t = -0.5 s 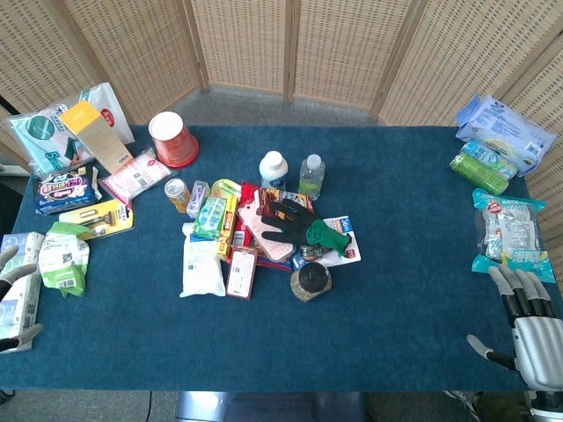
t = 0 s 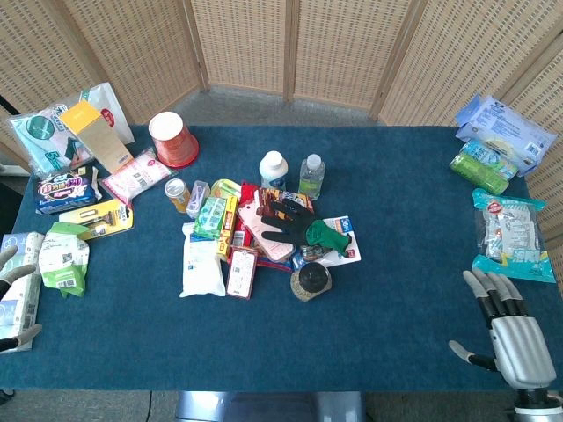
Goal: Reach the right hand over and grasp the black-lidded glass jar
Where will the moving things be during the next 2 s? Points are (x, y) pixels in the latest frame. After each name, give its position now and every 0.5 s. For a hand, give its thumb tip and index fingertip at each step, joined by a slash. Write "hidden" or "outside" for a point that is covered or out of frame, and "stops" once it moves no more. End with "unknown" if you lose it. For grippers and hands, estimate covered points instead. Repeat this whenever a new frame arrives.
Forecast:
right robot hand: (451, 343)/(465, 273) (366, 343)/(356, 275) (322, 325)/(304, 262) (313, 312)/(295, 253) (313, 308)/(297, 251)

